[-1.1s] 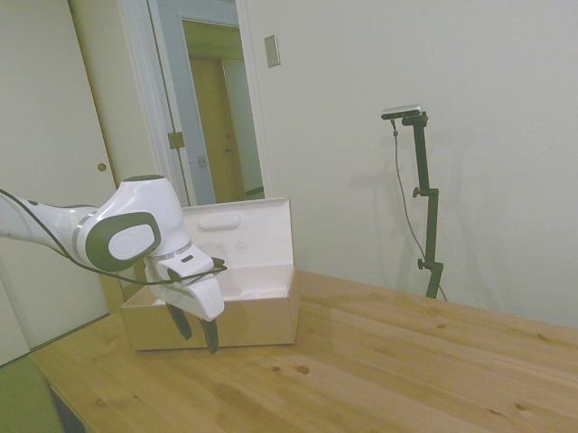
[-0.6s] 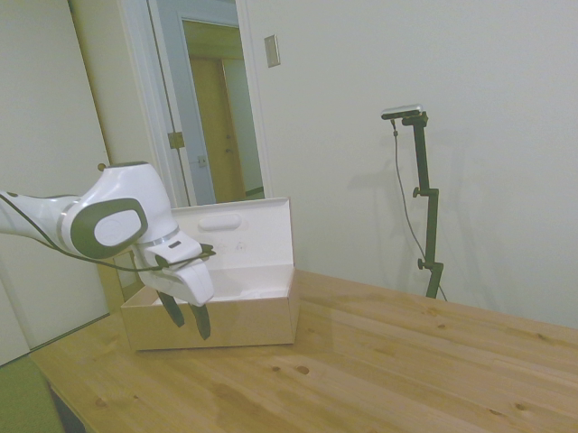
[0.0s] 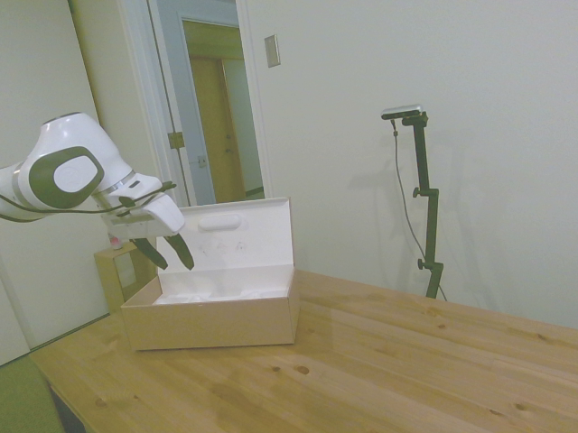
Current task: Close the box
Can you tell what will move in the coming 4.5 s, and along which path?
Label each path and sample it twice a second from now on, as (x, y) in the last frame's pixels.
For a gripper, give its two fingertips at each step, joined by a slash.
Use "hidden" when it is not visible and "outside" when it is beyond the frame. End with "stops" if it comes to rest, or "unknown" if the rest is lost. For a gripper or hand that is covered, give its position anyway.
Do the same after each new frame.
cardboard box with hinged lid: (217, 278) (217, 278) (217, 278) (217, 278) (217, 278) (217, 278) (216, 278) (214, 283) (211, 309) (211, 309)
gripper: (190, 266)/(166, 267) (196, 230)/(171, 237) (199, 212)/(174, 221) (193, 193)/(170, 202) (209, 188)/(186, 197) (229, 194)/(207, 202) (240, 201)/(219, 209) (237, 207)/(218, 213) (211, 200)/(192, 200) (213, 221)/(197, 218)

